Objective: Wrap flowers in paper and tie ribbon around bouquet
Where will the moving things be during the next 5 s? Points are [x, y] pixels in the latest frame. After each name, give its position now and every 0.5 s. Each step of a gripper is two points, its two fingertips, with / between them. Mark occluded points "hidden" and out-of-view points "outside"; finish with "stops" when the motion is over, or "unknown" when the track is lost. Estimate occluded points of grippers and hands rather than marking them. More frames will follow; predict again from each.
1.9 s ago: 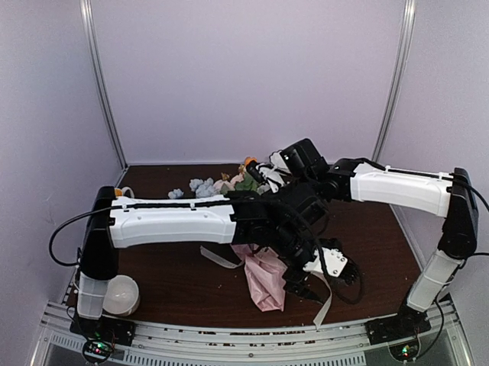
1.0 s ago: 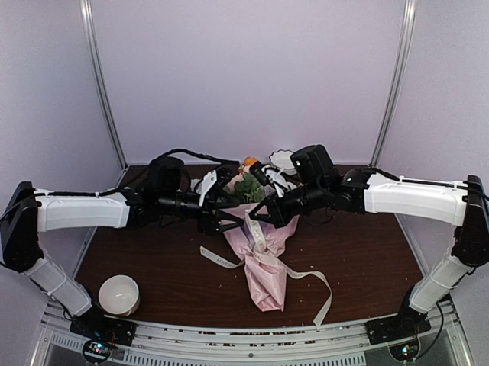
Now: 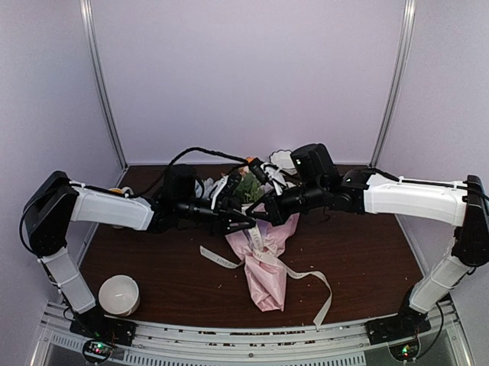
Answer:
robot's left gripper: [255, 218]/[255, 224] [253, 219]/[253, 223] [253, 224]/[253, 224] [252, 226]/[252, 226] [245, 226]/[245, 227] [219, 221]/[223, 240] [251, 233]/[249, 257] [263, 236]/[260, 257] [268, 238]/[264, 257] [265, 244]/[265, 248] [266, 243]/[266, 243]
robot's right gripper: [247, 213]/[247, 213] [247, 213]/[247, 213] [257, 213]/[263, 208] [269, 247]/[275, 237] [272, 245]/[272, 245] [268, 246]/[268, 246] [267, 247]/[267, 247] [268, 248]/[268, 248] [270, 245]/[270, 245] [270, 246]/[270, 246] [272, 255]/[273, 254]

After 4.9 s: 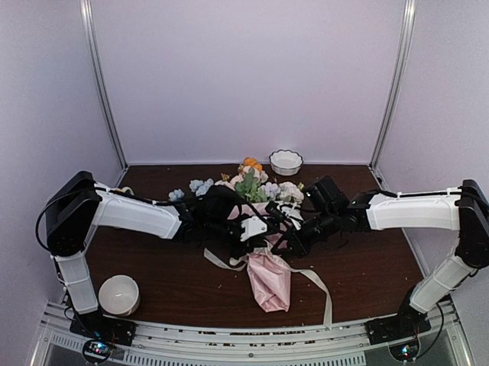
robot's left gripper: [267, 243]/[267, 243] [259, 240]/[259, 241] [259, 238]/[259, 239] [258, 238]/[259, 239] [255, 235]/[255, 237] [255, 235]/[255, 237] [255, 234]/[256, 238] [250, 229]/[252, 241] [229, 239]/[233, 256] [234, 252]/[237, 269] [238, 259]/[239, 262]
robot's right gripper: [272, 253]/[272, 252] [279, 241]/[284, 236] [261, 238]/[265, 236] [261, 241]/[264, 239] [257, 240]/[260, 238] [258, 240]/[262, 237] [256, 241]/[258, 239] [259, 240]/[259, 240] [259, 234]/[259, 234] stops

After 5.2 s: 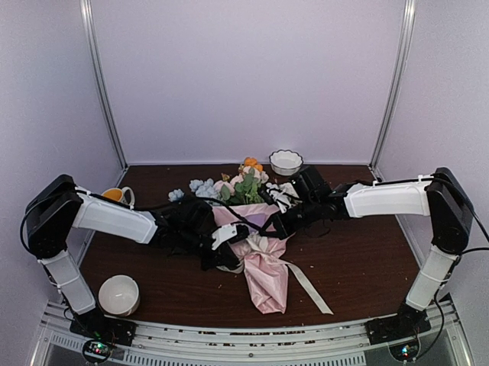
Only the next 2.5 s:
robot's left gripper: [238, 262]/[238, 262] [220, 258]/[220, 258] [201, 262]/[201, 262] [201, 258]/[201, 259] [194, 260]/[194, 260] [188, 223]/[200, 234]
robot's right gripper: [260, 233]/[260, 233] [278, 238]/[278, 238] [313, 259]/[313, 259] [319, 262]/[319, 262] [321, 260]/[322, 260] [334, 197]/[359, 198]

